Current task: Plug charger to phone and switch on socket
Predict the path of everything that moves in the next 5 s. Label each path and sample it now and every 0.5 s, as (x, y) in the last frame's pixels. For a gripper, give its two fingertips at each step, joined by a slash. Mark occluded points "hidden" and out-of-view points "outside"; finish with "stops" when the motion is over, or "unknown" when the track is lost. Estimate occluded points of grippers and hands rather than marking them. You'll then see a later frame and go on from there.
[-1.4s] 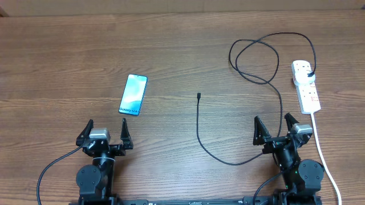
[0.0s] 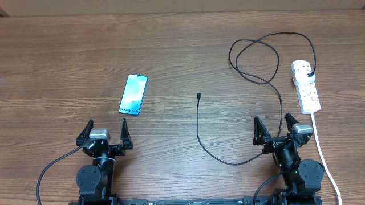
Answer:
robot's left gripper: (93, 121)/(124, 120) (93, 121)/(124, 120) (92, 120)/(123, 119) (85, 103)/(119, 102) (92, 68)/(124, 67) (121, 69)/(149, 69) (130, 78)/(155, 77) (134, 79)/(160, 79) (136, 87)/(161, 86) (129, 88)/(155, 88) (125, 88)/(152, 90)

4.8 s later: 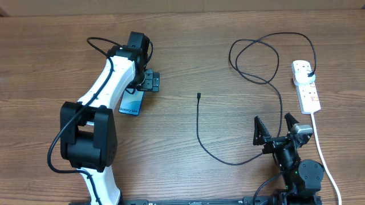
blue-screen smartphone: (133, 95) (133, 95) (134, 95) (134, 95) (135, 95) (135, 93) (133, 85) (131, 87) stops
robot's left gripper: (126, 88)/(152, 89) (122, 88)/(148, 90) (123, 95)/(147, 97) (124, 98)/(147, 99) (126, 98)/(145, 99) (126, 100)/(145, 99) (129, 84)/(147, 83) (136, 83)/(154, 80) (122, 73)/(145, 76) (123, 75)/(145, 81) (123, 82)/(145, 89)

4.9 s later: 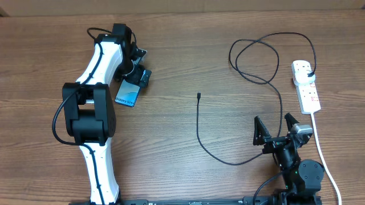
blue-screen smartphone: (131, 87) (131, 87) (131, 87) (131, 87) (133, 87) (142, 88) (155, 82) (166, 78) (171, 79) stops
robot's left gripper: (124, 80)/(146, 86) (120, 86)/(143, 91) (118, 86)/(141, 90) (121, 87)/(140, 90) (125, 90)/(143, 90) (131, 95)/(149, 92) (147, 86)/(162, 80) (165, 83)/(175, 71) (167, 87)/(176, 71) stops

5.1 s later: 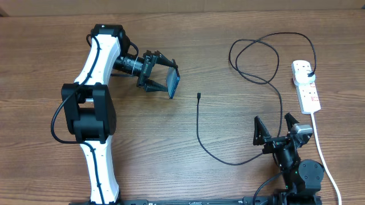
blue-screen smartphone: (173, 79) (175, 77) (175, 73) (174, 74) (165, 78) (163, 82) (167, 84) (177, 86) (181, 87) (190, 91) (194, 92)
robot's left gripper: (170, 87)/(177, 67) (172, 84)/(178, 63) (174, 82)/(178, 60) (173, 82)/(178, 61) (164, 89)/(172, 70) (151, 92)/(161, 75) (158, 91)/(169, 75) (171, 93)/(181, 78) (178, 96)/(189, 80) (187, 99)/(198, 83) (193, 100)/(204, 84)
robot's right gripper: (258, 118)/(286, 114) (258, 118)/(286, 114) (258, 117)/(286, 114) (256, 118)/(284, 112) (250, 94)/(276, 91) (230, 89)/(246, 87) (218, 77)/(229, 84) (203, 86)/(214, 95) (198, 88)/(208, 96) (197, 92)/(205, 98) (199, 93)/(203, 96)

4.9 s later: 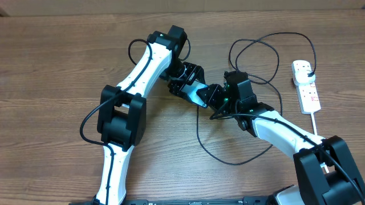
blue-screen smartphone: (193, 92) (195, 91) (200, 88) (212, 76) (219, 53) (219, 35) (218, 25) (218, 21) (218, 19) (189, 27) (163, 32)
robot's left gripper: (193, 100)/(203, 84) (194, 100)/(205, 84) (195, 97)/(205, 81) (192, 73)/(204, 57) (199, 48)/(205, 33) (208, 30)/(211, 19) (213, 23)/(214, 18) (213, 14)/(214, 11) (215, 11)/(215, 11) (195, 16)/(195, 16) (156, 23)/(156, 23)
robot's right gripper: (199, 92)/(204, 96) (201, 94)/(202, 94) (203, 90)/(203, 90) (215, 82)/(216, 82) (225, 50)/(225, 50) (220, 36)/(220, 36) (219, 30)/(219, 30) (219, 29)/(219, 29) (219, 24)/(218, 31) (208, 37)/(217, 59) (209, 62)/(225, 75)

